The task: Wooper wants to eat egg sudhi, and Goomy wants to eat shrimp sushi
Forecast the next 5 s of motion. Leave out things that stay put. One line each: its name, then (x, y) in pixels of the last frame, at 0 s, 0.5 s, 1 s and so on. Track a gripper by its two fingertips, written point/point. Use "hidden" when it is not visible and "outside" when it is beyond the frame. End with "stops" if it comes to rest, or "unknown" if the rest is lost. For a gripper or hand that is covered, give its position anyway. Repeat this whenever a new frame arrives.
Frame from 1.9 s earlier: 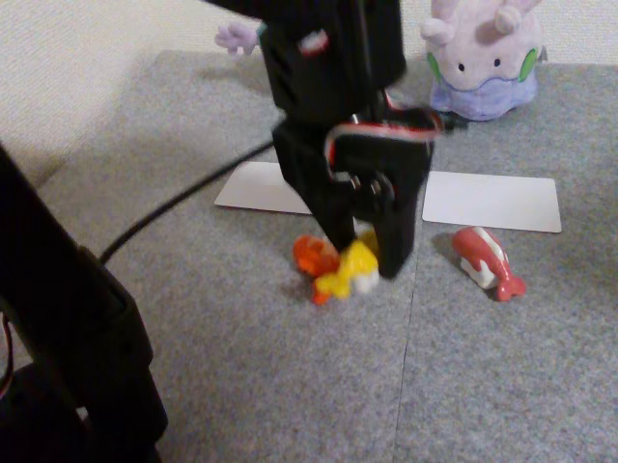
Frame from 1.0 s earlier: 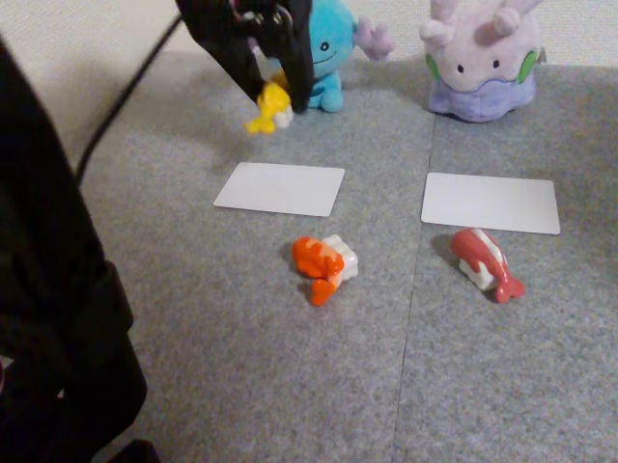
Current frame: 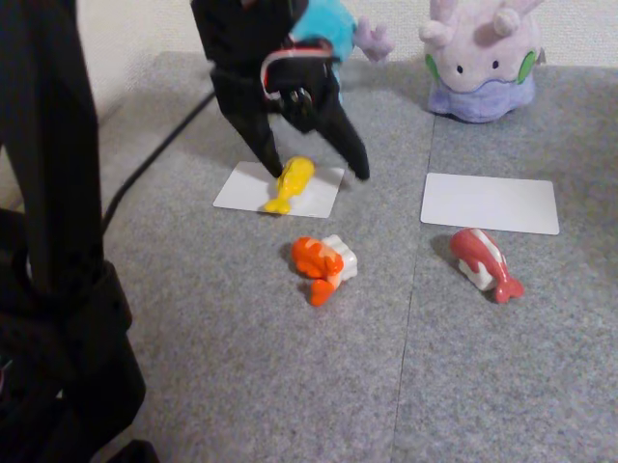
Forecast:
orange shrimp sushi toy: (325, 264) (325, 264) (325, 264) (324, 263) (319, 257) (314, 251) (341, 154) (407, 68) (468, 110) (486, 165) (493, 185)
gripper: (290, 182)/(345, 187) (238, 88)/(311, 63) (263, 159)/(336, 129) (279, 257)/(346, 227) (296, 297)/(346, 275) (305, 299)/(325, 290) (320, 227)/(339, 219) (401, 82)/(421, 73) (473, 128)/(494, 125) (484, 196)/(504, 195) (484, 197)/(520, 197)

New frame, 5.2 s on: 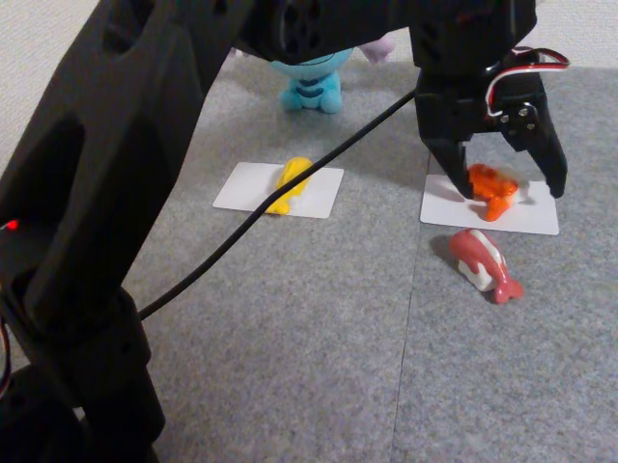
gripper: (482, 197)/(537, 196) (357, 71)/(415, 63) outside outside outside (129, 137)/(191, 134) (150, 211)/(207, 208) (152, 206)/(209, 203) stops

